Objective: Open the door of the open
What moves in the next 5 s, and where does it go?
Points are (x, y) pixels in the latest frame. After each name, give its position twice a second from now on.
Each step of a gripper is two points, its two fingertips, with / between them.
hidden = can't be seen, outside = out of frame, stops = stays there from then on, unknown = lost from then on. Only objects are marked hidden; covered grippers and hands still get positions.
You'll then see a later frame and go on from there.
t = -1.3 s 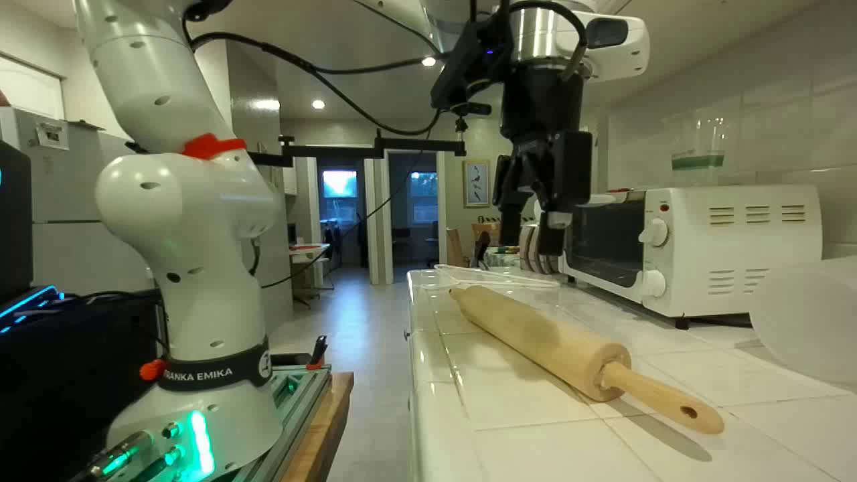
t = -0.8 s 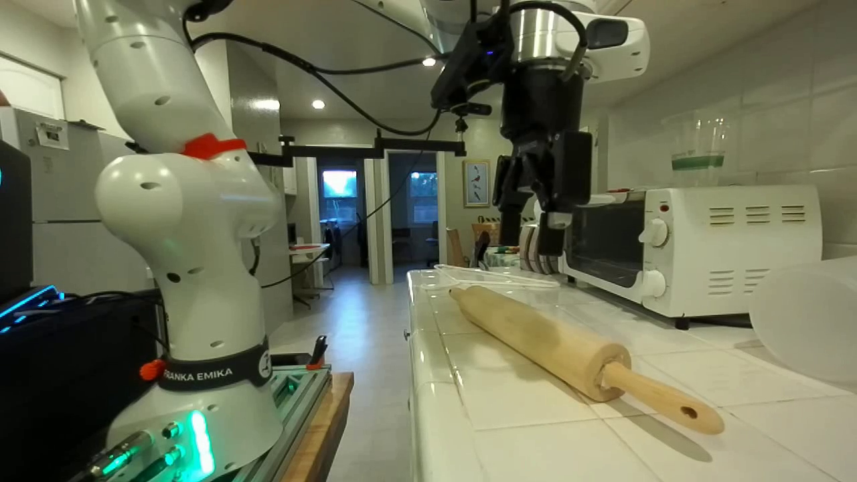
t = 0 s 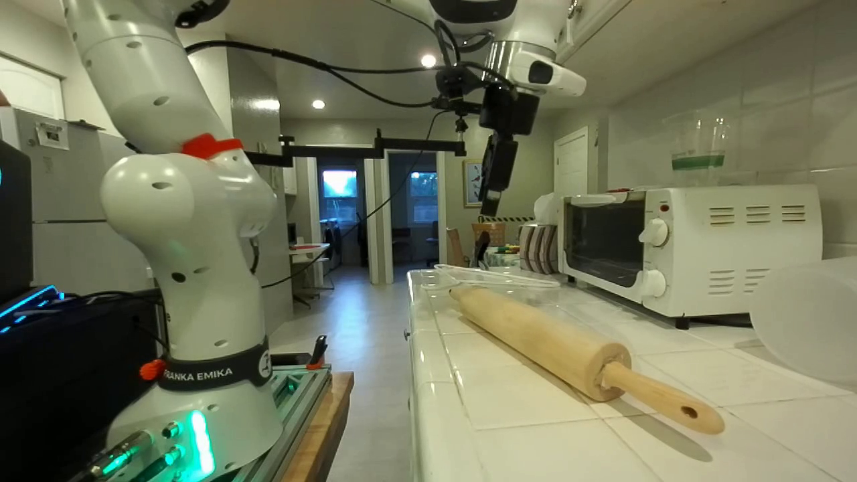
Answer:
gripper: (489, 215)/(485, 202) (515, 194)/(520, 180) (523, 195)/(534, 178) (529, 192)/(542, 175) (534, 199)/(559, 181) (546, 204)/(577, 181) (554, 210)/(587, 187) (565, 213)/(596, 191) (574, 212)/(596, 195) (568, 213)/(591, 196) (566, 211)/(587, 196)

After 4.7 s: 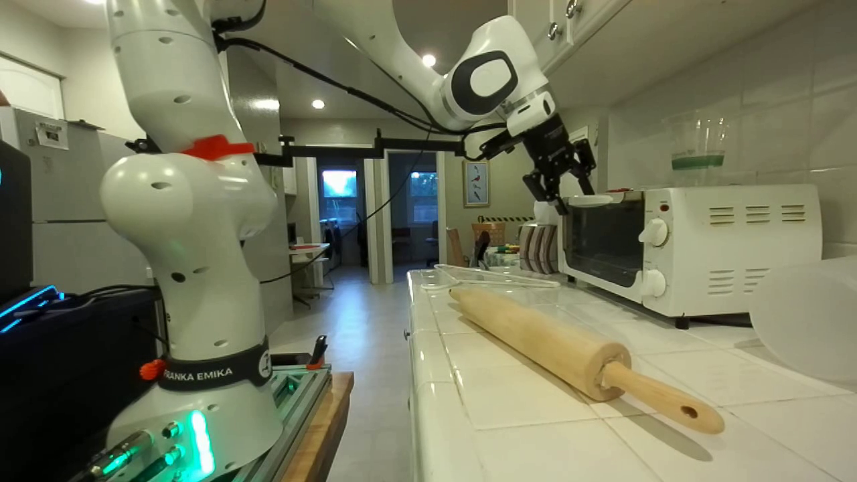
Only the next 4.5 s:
glass toaster oven door: (600, 241) (597, 242) (593, 242) (583, 252) (568, 272) (560, 283) stops
gripper: (566, 213)/(589, 196) (566, 211)/(585, 197) (553, 214)/(572, 201) (529, 237)/(550, 225) (498, 276)/(526, 265) (475, 272)/(517, 259) (455, 239)/(494, 230) (483, 195)/(509, 182) (488, 159)/(505, 151) unknown

